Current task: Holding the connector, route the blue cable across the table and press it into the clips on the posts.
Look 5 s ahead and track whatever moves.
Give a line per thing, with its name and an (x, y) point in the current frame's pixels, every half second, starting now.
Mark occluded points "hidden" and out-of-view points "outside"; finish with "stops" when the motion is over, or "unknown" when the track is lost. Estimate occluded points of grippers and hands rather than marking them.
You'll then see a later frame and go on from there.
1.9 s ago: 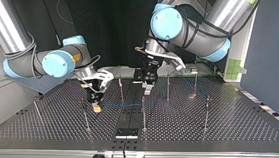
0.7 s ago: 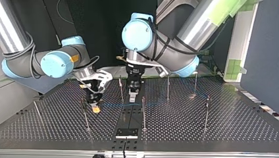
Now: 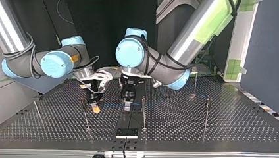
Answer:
blue cable with connector: (166, 93) (166, 93) (166, 93) (166, 92) (166, 90) (165, 87) (164, 85) stops
robot's left gripper: (127, 106) (129, 113) (130, 111) (130, 105) (130, 96) (133, 88) (135, 76) (134, 69) (133, 66) (132, 73) (130, 83)
robot's right gripper: (99, 106) (100, 106) (100, 106) (102, 104) (105, 93) (107, 83) (108, 78) (108, 72) (108, 73) (106, 74) (105, 75)

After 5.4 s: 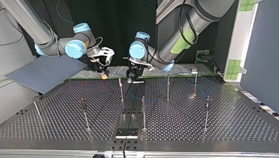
robot's left gripper: (129, 82) (131, 85) (132, 90) (133, 89) (135, 85) (129, 75) (119, 67) (129, 75) (133, 74) (131, 77) (134, 82)
robot's right gripper: (106, 74) (104, 76) (100, 79) (97, 83) (97, 84) (95, 85) (93, 85) (93, 85) (95, 85) (101, 83) (105, 82)

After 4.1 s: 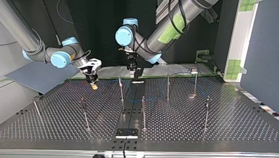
robot's left gripper: (132, 75) (131, 77) (136, 83) (136, 81) (132, 80) (132, 79) (127, 76) (128, 78) (128, 75) (133, 83) (131, 88)
robot's right gripper: (97, 85) (102, 82) (105, 81) (105, 81) (102, 82) (99, 82) (96, 83) (96, 84) (96, 83) (96, 83) (94, 84)

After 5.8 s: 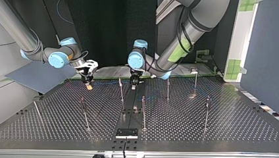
blue cable with connector: (160, 86) (159, 86) (158, 86) (157, 86) (157, 86) (156, 86) (156, 86) (156, 86) (156, 86) (155, 87) (153, 88)
robot's left gripper: (134, 88) (132, 83) (129, 80) (126, 76) (113, 70) (113, 71) (109, 75) (109, 83) (108, 84) (110, 84) (107, 86)
robot's right gripper: (92, 85) (91, 86) (91, 86) (91, 86) (89, 86) (87, 85) (88, 85) (88, 85) (88, 85) (87, 87) (80, 97)

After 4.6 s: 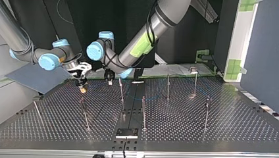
blue cable with connector: (155, 87) (153, 88) (151, 88) (150, 88) (148, 88) stops
robot's left gripper: (110, 84) (105, 86) (100, 86) (92, 80) (89, 87) (93, 88) (96, 91) (100, 100) (100, 108) (99, 108) (101, 103)
robot's right gripper: (86, 88) (78, 98) (74, 100) (71, 99) (64, 102) (65, 102) (65, 102) stops

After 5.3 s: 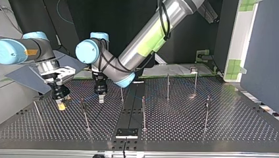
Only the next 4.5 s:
robot's left gripper: (101, 99) (89, 95) (95, 98) (88, 91) (93, 82) (101, 69) (112, 59) (127, 56) (139, 58) (146, 50)

